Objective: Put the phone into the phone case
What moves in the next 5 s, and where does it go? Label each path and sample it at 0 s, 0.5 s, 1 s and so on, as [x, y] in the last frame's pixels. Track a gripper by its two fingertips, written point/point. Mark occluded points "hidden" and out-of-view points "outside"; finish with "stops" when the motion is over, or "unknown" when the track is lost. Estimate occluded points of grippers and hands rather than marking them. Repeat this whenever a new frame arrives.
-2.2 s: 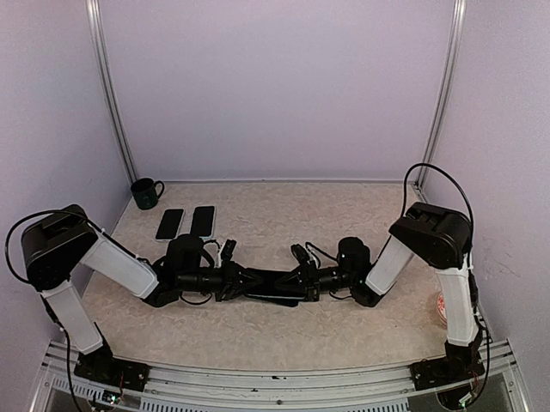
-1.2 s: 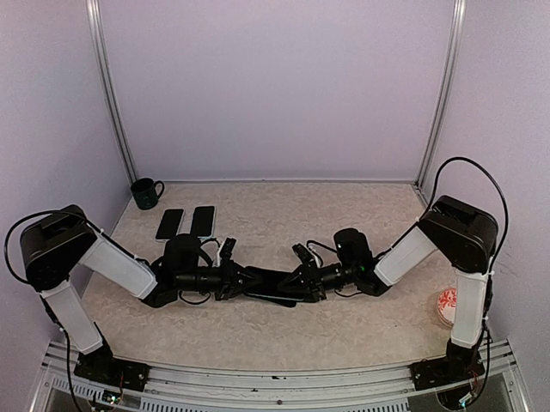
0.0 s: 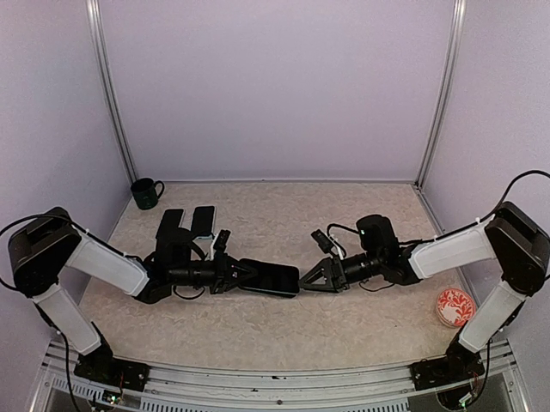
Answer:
black phone: [268, 277] [270, 266] [271, 267] [273, 268] [276, 270] [276, 273] [275, 277] [274, 280] [277, 289] [278, 292] [280, 295]
black phone case: [268, 279] [270, 267] [271, 268] [273, 269] [276, 271] [276, 273] [275, 277] [274, 281] [277, 290] [278, 293] [280, 296]
robot's left gripper: [254, 275]/[256, 273] [254, 263]/[255, 262] [255, 264]/[255, 263] [257, 265]/[257, 264] [259, 266]/[259, 265] [259, 268]/[259, 267] [259, 268]/[259, 267] [258, 274]/[258, 273] [263, 285]/[263, 285] stops
robot's right gripper: [300, 283]/[305, 286] [307, 280]/[309, 281] [310, 279]/[308, 279] [311, 276]/[308, 276] [310, 273]/[308, 273] [309, 277]/[308, 277] [307, 275]/[306, 276] [308, 279]/[308, 278] [309, 286]/[308, 283] [305, 296]/[305, 294] [305, 300]/[306, 297]

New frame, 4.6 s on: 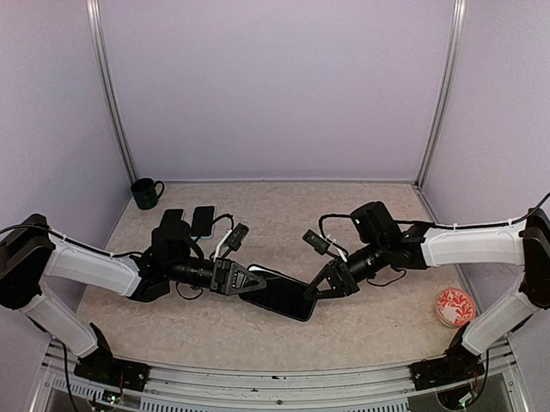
black phone: [278, 292] [280, 297] [287, 305] [288, 309] [288, 312] [289, 311] [296, 272] [297, 244] [291, 242] [289, 242] [287, 244]
black phone case: [278, 293] [280, 297] [287, 306] [288, 309] [288, 313] [289, 312] [296, 272] [297, 244] [291, 242] [289, 242] [287, 244]
robot's left gripper: [265, 284]/[265, 284] [267, 288]/[267, 288] [274, 296]/[275, 296] [277, 303]/[277, 303] [277, 306]/[278, 306] [266, 275]/[269, 277] [258, 270]/[261, 270] [275, 276]/[278, 276] [283, 273]/[284, 271] [287, 277]/[287, 276] [285, 279]/[287, 278]
robot's right gripper: [305, 297]/[305, 296] [305, 300]/[306, 296] [304, 304]/[304, 300] [296, 312]/[296, 308] [296, 315]/[295, 315] [295, 311]/[295, 310] [305, 270]/[305, 269] [306, 244]/[306, 244] [299, 243]/[299, 243] [296, 244]/[297, 244] [293, 247]/[294, 247]

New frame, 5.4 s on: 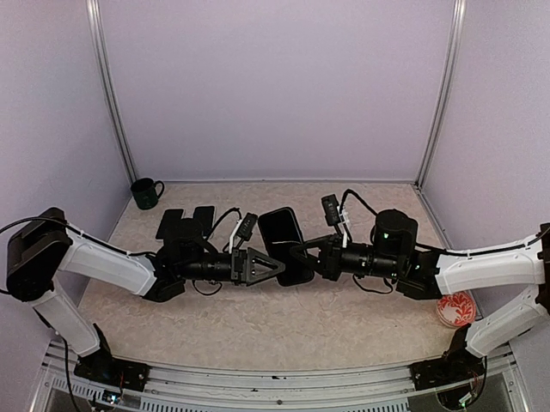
black phone: [286, 246] [277, 257] [273, 262] [274, 266] [274, 276] [274, 285] [274, 294] [276, 289] [279, 281] [282, 272] [283, 271]
black phone case: [286, 246] [277, 258] [273, 262] [274, 266] [274, 277] [274, 286] [274, 295] [276, 290] [279, 282] [282, 273] [283, 272]
robot's left gripper: [281, 270]/[284, 267] [275, 263]/[278, 259] [272, 261]/[272, 261] [272, 265]/[273, 265] [273, 275]/[274, 275] [272, 285]/[273, 285] [273, 294]/[273, 294] [272, 279]/[280, 281] [267, 278]/[287, 279] [270, 280]/[295, 280] [271, 285]/[298, 286]
robot's right gripper: [292, 250]/[293, 249] [284, 259]/[284, 258] [280, 264]/[280, 263] [277, 264]/[280, 262] [283, 261]/[285, 260] [281, 270]/[281, 269] [278, 273]/[278, 273] [279, 270]/[280, 270] [287, 253]/[288, 253] stops

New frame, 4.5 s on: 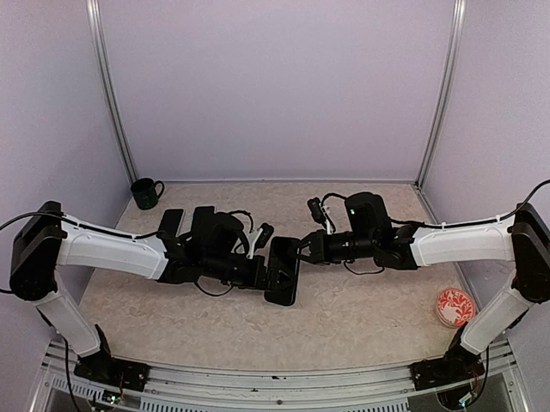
black phone: [283, 271] [283, 271] [283, 275] [283, 277] [282, 278] [282, 278] [281, 278] [274, 276] [264, 262] [253, 234] [243, 217]
black phone case: [283, 272] [283, 272] [283, 276] [283, 278] [282, 279] [282, 279] [281, 279] [274, 277] [264, 263] [253, 235] [243, 218]
robot's left gripper: [271, 281]/[296, 281] [272, 284]/[298, 285] [270, 284]/[298, 285] [271, 286]/[297, 288] [270, 287]/[299, 290] [272, 288]/[296, 291] [271, 288]/[296, 291] [265, 288]/[290, 291] [252, 271]/[276, 272] [243, 240]/[267, 239] [231, 227]/[253, 225]
robot's right gripper: [289, 252]/[291, 253] [289, 253]/[291, 253] [289, 258]/[291, 258] [289, 259]/[291, 259] [287, 260]/[289, 261] [288, 260]/[289, 260] [285, 259]/[290, 260] [281, 251]/[295, 254] [306, 231]/[323, 236] [321, 242]/[344, 245] [328, 262]/[350, 265]

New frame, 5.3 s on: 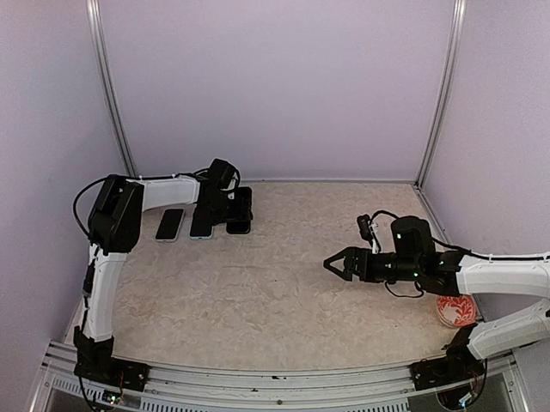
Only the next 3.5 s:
robot's left gripper: [229, 220]/[250, 218] [230, 221]/[252, 220] [229, 221]/[254, 217] [217, 225]/[245, 218] [188, 198]/[218, 188] [145, 207]/[175, 204] [127, 210]/[154, 203] [111, 209]/[139, 202]
robot's right gripper: [326, 263]/[347, 266] [323, 266]/[345, 270] [323, 267]/[344, 270] [325, 257]/[349, 260] [364, 228]/[393, 228] [394, 227]/[426, 224] [410, 223]/[441, 223] [431, 214]/[462, 214]

